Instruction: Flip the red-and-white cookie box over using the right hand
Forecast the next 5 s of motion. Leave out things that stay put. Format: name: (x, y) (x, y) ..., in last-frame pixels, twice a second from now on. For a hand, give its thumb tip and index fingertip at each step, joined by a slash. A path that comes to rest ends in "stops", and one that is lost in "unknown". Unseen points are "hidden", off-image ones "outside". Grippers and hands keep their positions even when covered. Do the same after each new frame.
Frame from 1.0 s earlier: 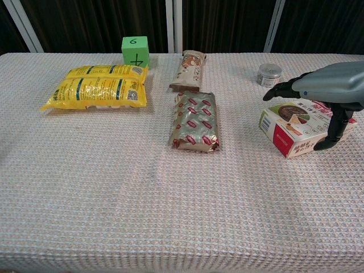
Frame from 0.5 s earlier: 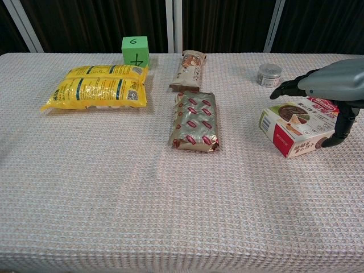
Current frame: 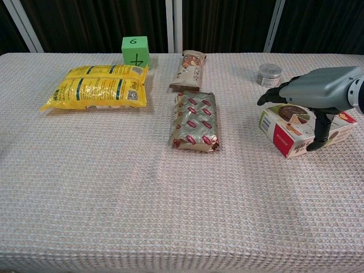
red-and-white cookie box: (307, 126) (308, 126) (286, 109) (288, 81) (287, 93) (285, 106) (287, 109) (290, 108) stops
right robot hand: (307, 150)/(258, 104) (294, 147)/(247, 101) (278, 123)/(237, 64) (298, 70)/(287, 11) (301, 85)/(294, 18) (299, 100)/(291, 34) (308, 101)/(296, 32) (328, 92)/(309, 12) (350, 76)/(333, 6) (324, 91)/(285, 33) (308, 103)/(267, 48)

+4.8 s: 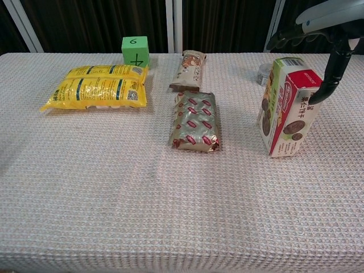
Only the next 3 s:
red-and-white cookie box: (290, 107) (290, 106) (282, 95) (279, 67) (304, 94) (316, 125) (317, 134)
right robot hand: (309, 103)/(267, 48) (307, 103)/(267, 48) (300, 92)/(266, 32) (306, 66)/(285, 5) (338, 95)/(318, 38) (352, 130)/(320, 69) (362, 119)/(345, 61)

